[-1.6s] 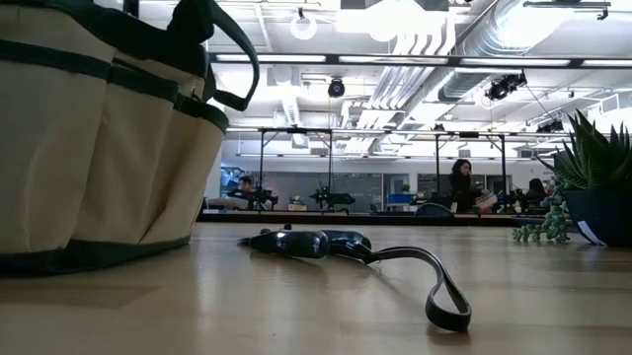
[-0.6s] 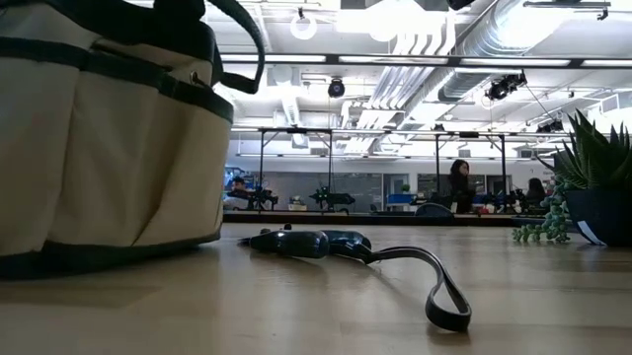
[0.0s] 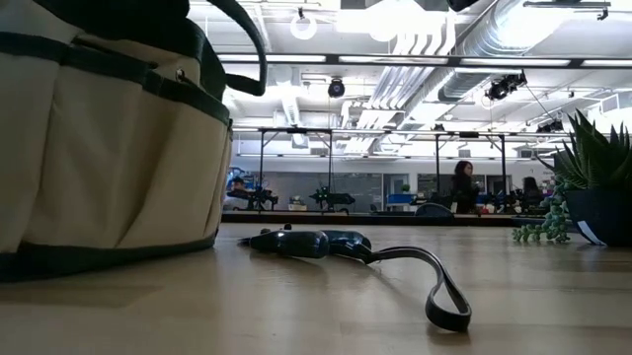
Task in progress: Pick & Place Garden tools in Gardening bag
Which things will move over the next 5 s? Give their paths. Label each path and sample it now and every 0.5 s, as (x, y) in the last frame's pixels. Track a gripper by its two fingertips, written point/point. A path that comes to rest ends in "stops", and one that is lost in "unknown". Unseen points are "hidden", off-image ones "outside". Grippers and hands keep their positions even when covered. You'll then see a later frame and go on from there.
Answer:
robot's left gripper: (185, 43)/(191, 32) outside outside outside outside outside outside outside outside outside outside
robot's right gripper: outside outside outside/(570, 14) outside outside outside outside outside outside outside outside

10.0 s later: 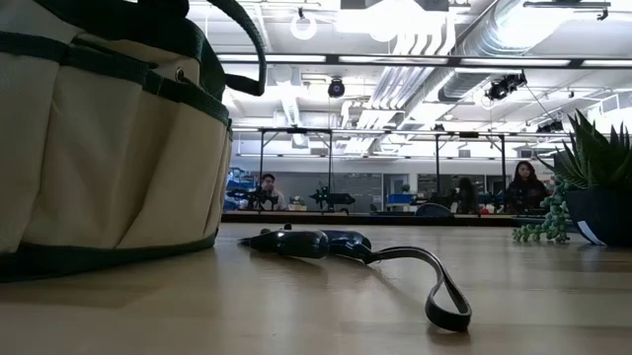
robot's left gripper: outside outside outside (182, 48)/(187, 40) (181, 60)/(185, 53) (178, 73)/(185, 62) (186, 40)/(193, 29) outside outside outside outside
robot's right gripper: outside outside outside outside outside outside outside outside (383, 69)/(381, 114) (339, 144)/(349, 178) (339, 188)/(357, 210)

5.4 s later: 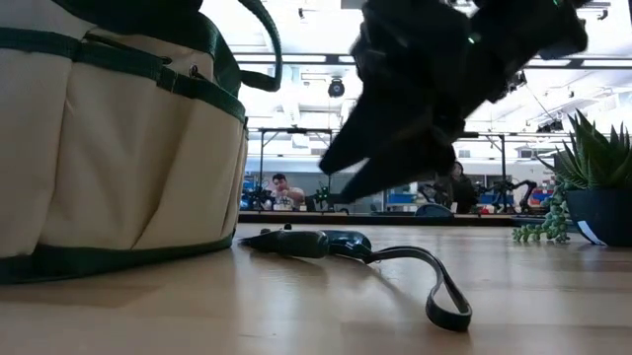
beige and green gardening bag: (117, 134) (117, 134) (117, 134) (111, 133) (103, 132) stops
dark green pruning shears with strap: (314, 245) (314, 245) (317, 244) (322, 242) (351, 190) (388, 113) hidden hidden hidden hidden hidden
robot's right gripper: (328, 167)/(346, 193) (326, 228)/(347, 236) (327, 255)/(350, 256) (347, 263)/(349, 262) (383, 208)/(384, 206) (394, 53)/(395, 53) outside outside outside outside outside

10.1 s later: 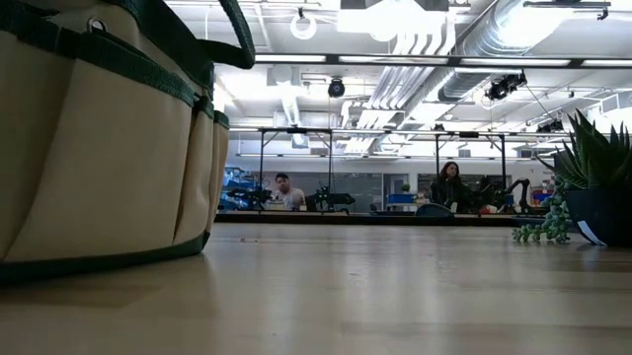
beige and green gardening bag: (103, 132) (120, 137) (136, 142) (147, 146) (151, 149) stops
robot's left gripper: outside outside (114, 20)/(115, 19) (126, 19)/(136, 1) outside outside outside outside outside outside outside

